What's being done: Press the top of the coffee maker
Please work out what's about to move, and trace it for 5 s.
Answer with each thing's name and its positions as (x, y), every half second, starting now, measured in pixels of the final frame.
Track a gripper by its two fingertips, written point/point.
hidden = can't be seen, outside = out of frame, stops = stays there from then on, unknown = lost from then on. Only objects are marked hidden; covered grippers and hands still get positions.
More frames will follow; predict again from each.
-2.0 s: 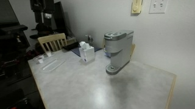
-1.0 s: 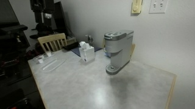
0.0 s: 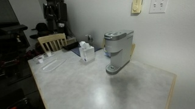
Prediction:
gripper: (61, 33)/(52, 31) (74, 36)/(64, 33) (82, 33)/(71, 32) (82, 33)/(71, 31) (92, 29)/(80, 29) (105, 29)/(92, 29) (106, 29)/(93, 29) (105, 28)/(93, 29) (109, 29)/(97, 29) (116, 27)/(103, 28) (117, 23)/(105, 23)

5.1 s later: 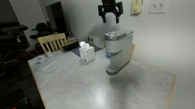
gripper: (117, 23)/(105, 23) (118, 24)/(107, 24) (118, 27)/(108, 27) (114, 29)/(111, 29) (112, 31)/(112, 31) (112, 31)/(112, 31) (112, 33)/(112, 33) (112, 35)/(112, 35) stops

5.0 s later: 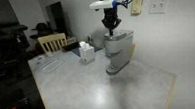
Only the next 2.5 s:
gripper: (112, 35)/(111, 35) (112, 35)/(111, 35) (111, 34)/(111, 34) (113, 29)/(112, 29) (116, 26)/(110, 26) (118, 25)/(109, 25)

